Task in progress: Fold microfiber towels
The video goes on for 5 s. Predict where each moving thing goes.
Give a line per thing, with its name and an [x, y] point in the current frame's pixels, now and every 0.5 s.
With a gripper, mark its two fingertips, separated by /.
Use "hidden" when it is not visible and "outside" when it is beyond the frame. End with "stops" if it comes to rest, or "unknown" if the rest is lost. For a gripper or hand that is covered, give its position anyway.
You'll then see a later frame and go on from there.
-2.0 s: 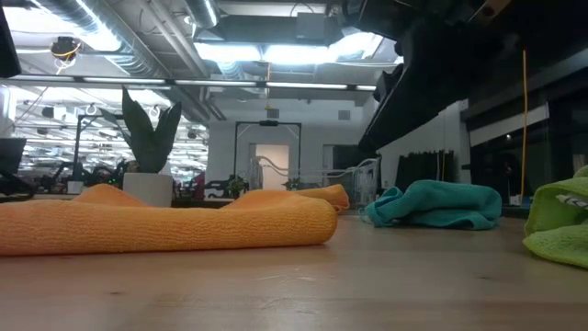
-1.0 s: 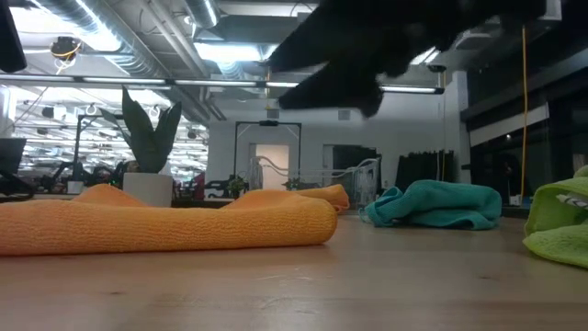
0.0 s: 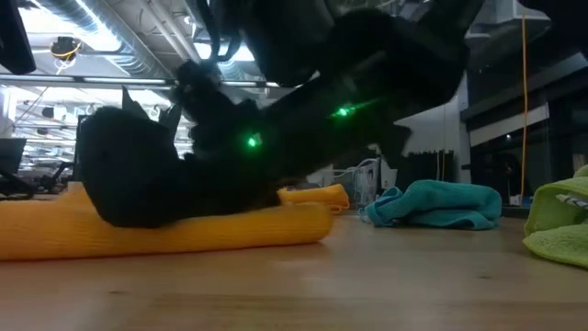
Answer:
orange microfiber towel: [154, 226] [124, 230] [130, 229] [136, 229] [121, 234] [133, 231] [133, 231] [133, 231] [137, 225] [154, 187] [172, 149]
robot's left gripper: [25, 69]/outside [25, 69]/outside [24, 68]/outside [24, 68]/outside [25, 68]/outside [24, 66]/outside [41, 164]/outside [69, 189]/[15, 201] [49, 278]/outside [13, 304]/[8, 308] outside
robot's right gripper: [111, 232]/[161, 229] [107, 256]/[107, 249] [125, 118]/[140, 135] [139, 177]/[185, 180] [87, 255]/[128, 240] [213, 83]/[216, 96] [285, 108]/[253, 125] [260, 202]/[230, 191] [288, 289]/[260, 256] [269, 297]/[267, 289] [350, 106]/[349, 108]

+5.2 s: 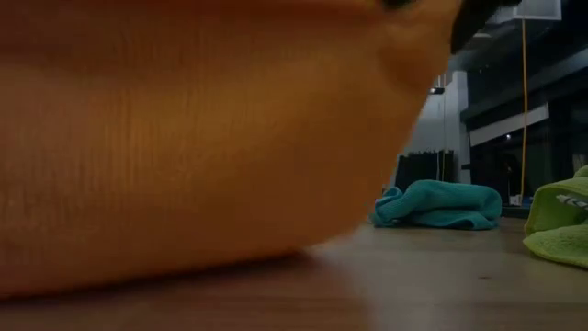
orange microfiber towel: [179, 133] [178, 164] [177, 195] [176, 225] [176, 225] [176, 225] [164, 229] [150, 231] [196, 214] [193, 211] [182, 215]
robot's left gripper: outside [28, 133]/[28, 133] [100, 184]/[83, 191] [108, 129]/[77, 139] [14, 57]/outside outside outside outside outside outside outside
robot's right gripper: [370, 26]/[368, 30] [273, 144]/[273, 145] [265, 200]/[266, 200] [254, 178]/[258, 176] [254, 115]/[258, 122] [153, 156]/[131, 158] [101, 170]/[69, 175] [43, 287]/[72, 266] [140, 201]/[173, 205] [81, 102]/[112, 108] [122, 179]/[124, 177]

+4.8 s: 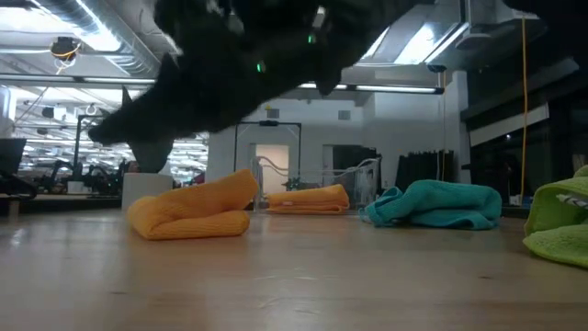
orange microfiber towel: [193, 211] [166, 221] [182, 214] [165, 209] [165, 210] [168, 218] [180, 195] [217, 202] stops
robot's right gripper: [92, 139]/[101, 141] [110, 248]/[120, 241] [134, 204]/[166, 209] [98, 106]/[134, 110] [108, 159]/[116, 160] [91, 225]/[122, 228] [85, 122]/[118, 133] [119, 118]/[150, 132] [237, 147]/[257, 139] [322, 151]/[326, 139] [303, 197]/[304, 168]

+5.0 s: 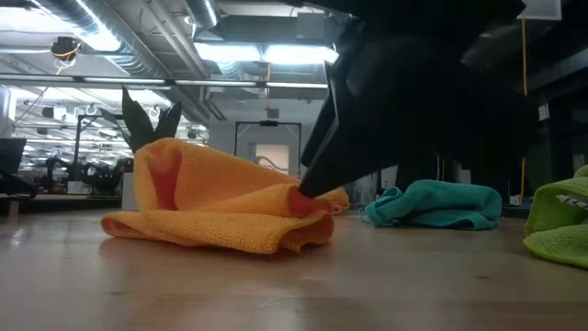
orange microfiber towel: [217, 202] [217, 202] [215, 202] [224, 212] [230, 223] [224, 232] [208, 242] [207, 243] [207, 250] [155, 234] [157, 224]
robot's left gripper: outside outside outside outside outside outside outside outside [86, 16]/[76, 18] [77, 26]/[66, 29] [69, 40]/[58, 43]
robot's right gripper: [303, 197]/[304, 168] [294, 209]/[293, 181] [289, 191]/[289, 189] [297, 227]/[290, 218] [285, 104]/[255, 97] [241, 202]/[248, 183] [178, 189]/[199, 180] [179, 82]/[214, 97] [157, 213]/[202, 217] [75, 289]/[86, 266] [172, 127]/[164, 137]

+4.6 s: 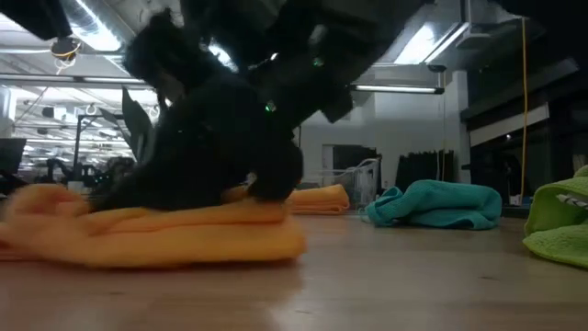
orange microfiber towel: [142, 230] [161, 222] [180, 214] [181, 215] [188, 216] [213, 209] [260, 167] [314, 119] [310, 149] [306, 174] [306, 184]
robot's left gripper: [65, 34]/[52, 36] [70, 40]/[59, 44] [72, 44]/[64, 47] [101, 71]/[98, 77] [102, 75]/[99, 82] [100, 77]/[98, 83] [55, 66]/[49, 70] [36, 59]/[27, 62] [49, 59]/[42, 63] stops
robot's right gripper: [95, 269]/[96, 254] [210, 121]/[198, 132] [218, 139]/[219, 135] [164, 189]/[179, 171] [177, 267]/[201, 229] [221, 249]/[231, 233] [271, 211]/[272, 209] [318, 73]/[319, 71] [296, 138]/[296, 137] [300, 172]/[302, 167] [300, 132]/[304, 124]

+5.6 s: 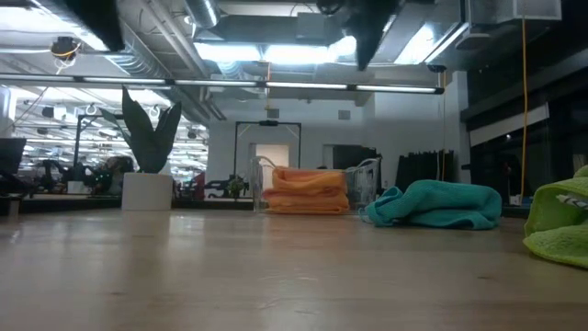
robot's left gripper: [115, 49]/[117, 50] [171, 70]/[174, 73] [173, 57]/[174, 59] [184, 88]/[188, 84] [237, 96]/[243, 89] [239, 95]/[245, 87] [236, 98]/[242, 91] [232, 95]/[238, 86] stops
robot's right gripper: [364, 57]/[358, 72] [478, 79]/[456, 92] [507, 101]/[484, 115] [427, 122]/[427, 124] [378, 167]/[396, 162] [384, 208]/[398, 200] [345, 159]/[345, 159] [371, 161]/[377, 158] [379, 193]/[401, 185] [383, 199]/[389, 197] [343, 156]/[343, 155]

